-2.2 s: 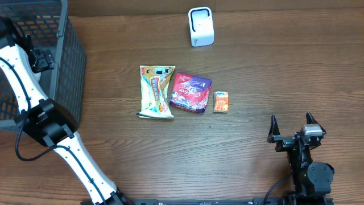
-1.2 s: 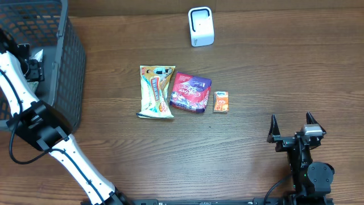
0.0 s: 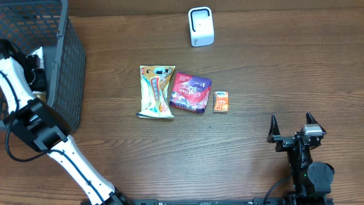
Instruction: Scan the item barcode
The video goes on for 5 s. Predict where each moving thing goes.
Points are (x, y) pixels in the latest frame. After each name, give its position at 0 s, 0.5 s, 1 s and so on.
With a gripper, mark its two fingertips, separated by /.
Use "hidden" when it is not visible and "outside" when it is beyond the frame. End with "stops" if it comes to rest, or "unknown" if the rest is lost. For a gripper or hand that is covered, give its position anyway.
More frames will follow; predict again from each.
white tube with gold cap: (38, 74) (27, 43) (59, 13) (112, 27) (167, 65) (170, 83) stops
yellow snack bag: (156, 92) (156, 92) (156, 92) (156, 92) (156, 92) (154, 92) (150, 92) (145, 92) stops
robot's left gripper: (42, 89)/(43, 89) (35, 58)/(36, 58) outside (145, 39)/(146, 39) (171, 83)/(172, 83) (164, 91)/(177, 89) (155, 81)/(166, 79) (155, 84)/(164, 83) (145, 69)/(166, 65) (127, 71)/(160, 68) (108, 121)/(144, 119)

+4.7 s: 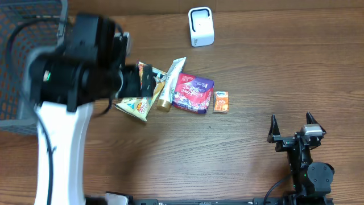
robot's left gripper: (116, 88)/(152, 86) (103, 134)/(140, 132) (102, 135)/(139, 134) (103, 126)/(140, 131) (103, 147)/(138, 152) (106, 134)/(140, 140) (107, 134)/(141, 140) (109, 140)/(142, 145) (108, 139)/(142, 145) (111, 134)/(144, 139) (126, 123)/(156, 135)
robot's right gripper: (273, 116)/(306, 113) (273, 116)/(306, 113) (273, 116)/(306, 113) (273, 116)/(306, 113) (273, 116)/(306, 113) (273, 116)/(306, 113) (273, 116)/(306, 113) (273, 116)/(306, 113) (267, 116)/(298, 108) (250, 150)/(275, 120) (253, 124)/(278, 93)

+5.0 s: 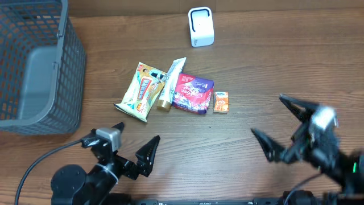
small orange tissue pack: (221, 102) (221, 102) (221, 102) (221, 102) (221, 102) (221, 102) (221, 102) (221, 102) (221, 102) (224, 102) (235, 103)
robot's left gripper: (126, 123)/(156, 135) (143, 114)/(168, 123) (126, 98)/(156, 106) stops
robot's right gripper: (253, 124)/(278, 93) (243, 111)/(243, 82) (235, 91)/(253, 85) (232, 91)/(249, 88) (224, 89)/(245, 91) (217, 99)/(228, 98) (217, 99)/(227, 97) (232, 103)/(242, 102) (221, 100)/(230, 99) (220, 106)/(226, 105) (240, 105)/(254, 103)

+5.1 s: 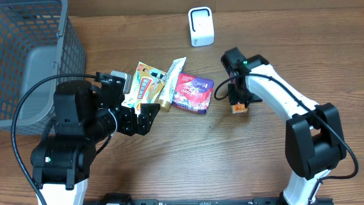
small orange tissue pack: (238, 103) (239, 103) (238, 105) (224, 95) (205, 89) (206, 97) (219, 102) (228, 105) stops
robot's right gripper: (237, 100)/(252, 99) (226, 104)/(239, 101) (235, 107)/(235, 107) (224, 95)/(224, 95) (199, 86)/(199, 86) (209, 95)/(209, 96) (232, 95)/(240, 97) (235, 97)/(243, 99) (222, 104)/(231, 103) (226, 106)/(233, 105) (229, 107)/(229, 107)

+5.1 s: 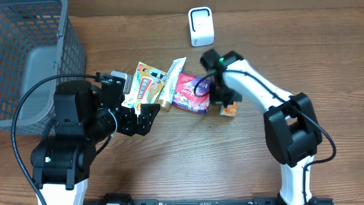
small orange tissue pack: (229, 106) (225, 95) (236, 99) (240, 101) (238, 100) (232, 99) (233, 101) (233, 110) (233, 110) (229, 108) (214, 97)
robot's right gripper: (226, 103)/(226, 103) (226, 92)/(226, 92) (251, 101)/(255, 104) (249, 98)/(258, 103) (241, 102)/(243, 103) (237, 99)/(237, 99) (241, 99)/(241, 99) (246, 102)/(252, 105) (230, 111)/(241, 113) (229, 112)/(230, 112) (213, 97)/(213, 97)

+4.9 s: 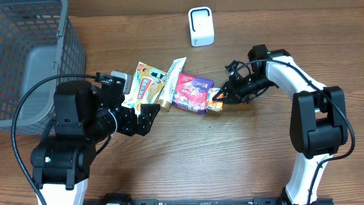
small orange tissue pack: (215, 100) (210, 86) (207, 90) (216, 81) (215, 10) hidden (198, 11) (245, 30) (292, 49) (339, 67) hidden
robot's right gripper: (214, 100)/(215, 101) (210, 88)/(210, 89) (202, 94)/(201, 94) (218, 87)/(219, 87) (218, 18)/(219, 18) (204, 19)/(204, 18) (204, 13)/(204, 12) (216, 12)/(217, 11) (267, 19)/(267, 19) (344, 66)/(344, 66) outside

